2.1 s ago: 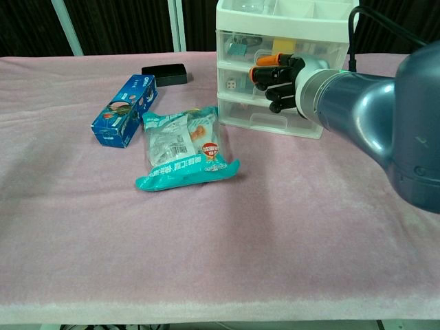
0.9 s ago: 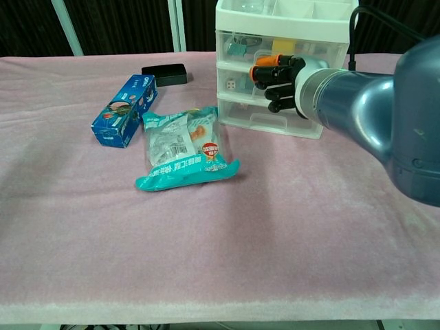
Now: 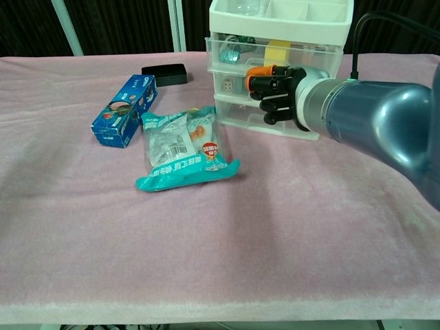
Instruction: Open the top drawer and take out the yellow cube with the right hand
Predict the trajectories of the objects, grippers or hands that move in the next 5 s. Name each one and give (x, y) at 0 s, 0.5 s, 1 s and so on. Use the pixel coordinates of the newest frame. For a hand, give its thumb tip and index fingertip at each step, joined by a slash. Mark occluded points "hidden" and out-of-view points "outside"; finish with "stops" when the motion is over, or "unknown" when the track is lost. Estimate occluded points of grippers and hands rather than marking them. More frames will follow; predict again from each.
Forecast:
clear plastic drawer: (275, 49) (280, 49) (280, 49) (280, 49) (280, 49) (275, 54) (270, 60) (268, 66) (271, 74) stops
yellow cube: (277, 55) (279, 56) (279, 56) (279, 56) (279, 56) (274, 60) (270, 67) (268, 73) (272, 79) stops
right robot hand: (248, 72)/(250, 75) (240, 89)/(247, 92) (250, 39)/(262, 52) (287, 25)/(300, 39) (291, 46)/(304, 55) (282, 61)/(296, 63) (276, 68)/(292, 68) (276, 73)/(295, 72) (279, 43)/(287, 71) (265, 4)/(276, 54) (271, 1)/(301, 42)

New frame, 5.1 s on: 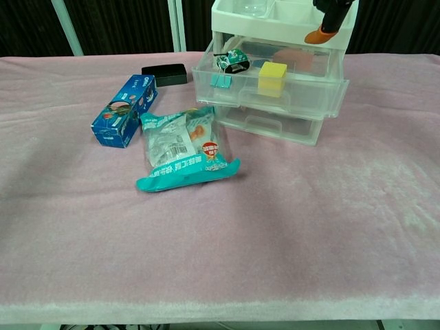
clear plastic drawer: (271, 74) (271, 74) (271, 76) (271, 75) (265, 80) stops
yellow cube: (272, 79) (272, 79) (272, 80) (272, 80) (266, 84) (265, 81) (265, 76) (315, 27) (399, 59) (423, 121) (409, 159)
right robot hand: (272, 0)/(307, 40) (266, 41)/(296, 71) (270, 54)/(300, 82) (269, 59)/(298, 86) (257, 71)/(284, 98) (255, 69)/(277, 92) (257, 63)/(273, 82) (308, 19)/(328, 30) (392, 50)/(409, 63) (416, 110)/(431, 128) (403, 148)/(418, 167)

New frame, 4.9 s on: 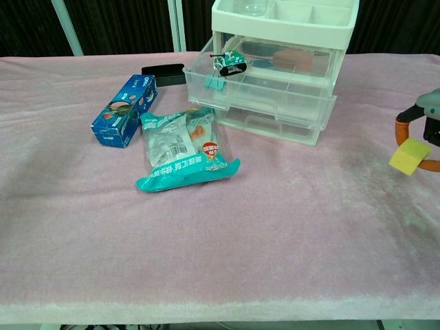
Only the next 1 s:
yellow cube: (410, 156) (408, 171) (406, 181)
right robot hand: (403, 145)/(418, 164) (401, 160)/(416, 179) (389, 124)/(434, 182)

